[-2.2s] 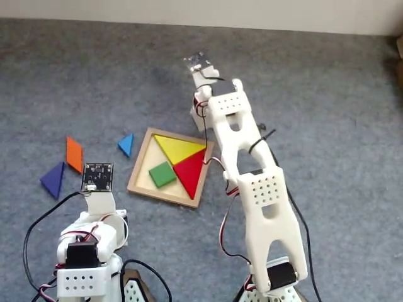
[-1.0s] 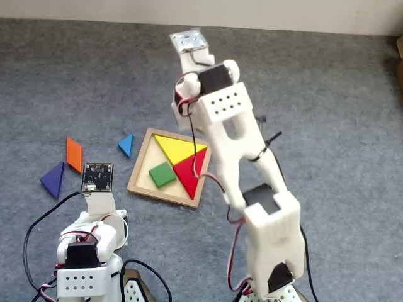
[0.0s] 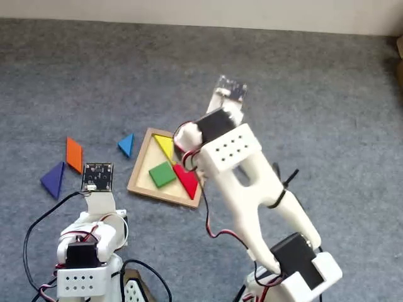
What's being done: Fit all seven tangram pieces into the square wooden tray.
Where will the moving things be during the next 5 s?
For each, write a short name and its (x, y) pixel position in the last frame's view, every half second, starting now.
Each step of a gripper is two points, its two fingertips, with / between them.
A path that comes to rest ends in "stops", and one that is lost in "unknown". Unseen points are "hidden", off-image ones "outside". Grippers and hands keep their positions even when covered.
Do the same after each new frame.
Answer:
tan small triangle: hidden hidden (188, 191) (187, 191) hidden hidden hidden hidden (181, 184) hidden (171, 187)
right gripper: (196, 172)/(209, 178) (186, 182)/(198, 187) (180, 184)/(195, 191) (176, 177)/(197, 184) (190, 193)/(204, 194) (201, 206)/(209, 202) (192, 204)/(199, 201) (187, 195)/(193, 193) (189, 192)/(195, 190) (181, 197)/(187, 194) (176, 182)/(182, 180)

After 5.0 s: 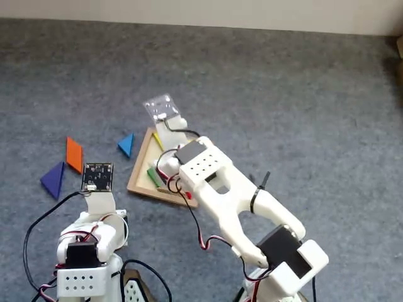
tan small triangle: (171, 187) hidden hidden (182, 193) stops
green square: (161, 174) hidden hidden (170, 181) stops
left gripper: (105, 217)/(111, 217) (105, 217)/(111, 217) (105, 217)/(111, 217) (105, 217)/(111, 217) (105, 217)/(111, 217) (105, 217)/(111, 217) (105, 217)/(111, 217) (105, 217)/(111, 217) (95, 214)/(101, 215) (78, 199)/(86, 201) (66, 172)/(86, 176)
right gripper: (176, 182)/(182, 180) (166, 190)/(172, 187) (182, 188)/(188, 185) (200, 192)/(207, 189) (214, 201)/(220, 198) (228, 200)/(234, 197) (253, 201)/(260, 200) (269, 208)/(275, 208) (273, 214)/(280, 214) stops

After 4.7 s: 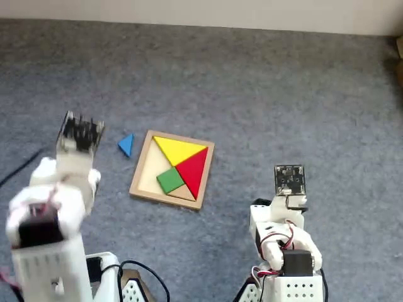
orange parallelogram: hidden hidden (74, 155) (74, 155) hidden hidden (118, 144) (143, 155) (155, 166) (154, 169) (152, 171)
left gripper: (71, 191)/(79, 193) (65, 163)/(89, 168) (64, 154)/(93, 158) (65, 152)/(92, 156) (64, 150)/(86, 154) (63, 148)/(79, 151) (110, 138)/(126, 142) (137, 148)/(152, 153) (148, 159)/(171, 171) (156, 164)/(177, 177) (145, 156)/(161, 164)

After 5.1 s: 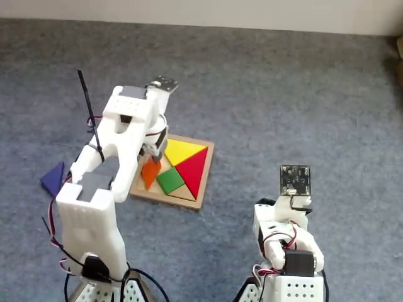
orange parallelogram: (151, 171) (152, 166) (153, 160) (154, 157) stops
light blue small triangle: hidden hidden hidden hidden (127, 145) (127, 145) (132, 142) (137, 140) (142, 138) (175, 145) (172, 152)
left gripper: (142, 154)/(157, 161) (143, 153)/(156, 159) (143, 152)/(155, 158) (139, 146)/(151, 151) (129, 133)/(144, 137) (115, 140)/(140, 148) (122, 137)/(144, 146) (129, 135)/(147, 144) (137, 133)/(150, 143) (172, 137)/(176, 151) (171, 137)/(182, 151)

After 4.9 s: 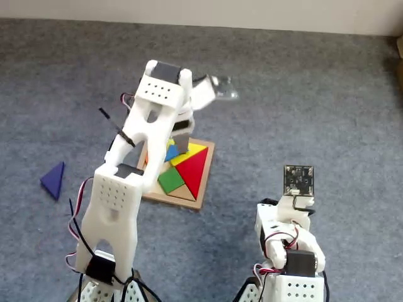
light blue small triangle: (171, 152) (176, 151) (170, 155) (167, 154) hidden hidden (157, 148) (158, 149) (158, 149) (158, 151) (161, 163)
left gripper: (170, 137)/(183, 153) (174, 138)/(179, 143) (188, 155)/(193, 160) (181, 156)/(186, 161) (173, 151)/(178, 156) (168, 144)/(173, 149) (149, 130)/(154, 134) (166, 142)/(171, 146) (157, 139)/(162, 143) (147, 140)/(152, 145) (160, 148)/(165, 153)

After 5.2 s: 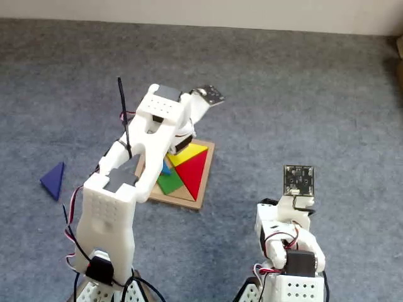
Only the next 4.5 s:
orange parallelogram: hidden hidden hidden (154, 170) (154, 170) (154, 170) (154, 170) (154, 170) (152, 164) (154, 157)
light blue small triangle: (161, 168) (161, 168) (157, 166) (155, 165) (157, 164) (165, 167) (169, 168) stops
left gripper: (166, 150)/(171, 154) (166, 160)/(171, 165) (154, 157)/(159, 161) (140, 162)/(145, 166) (136, 164)/(141, 168) (145, 165)/(150, 169) (147, 165)/(152, 170) (147, 170)/(152, 174) (148, 165)/(153, 169) (145, 146)/(151, 150)

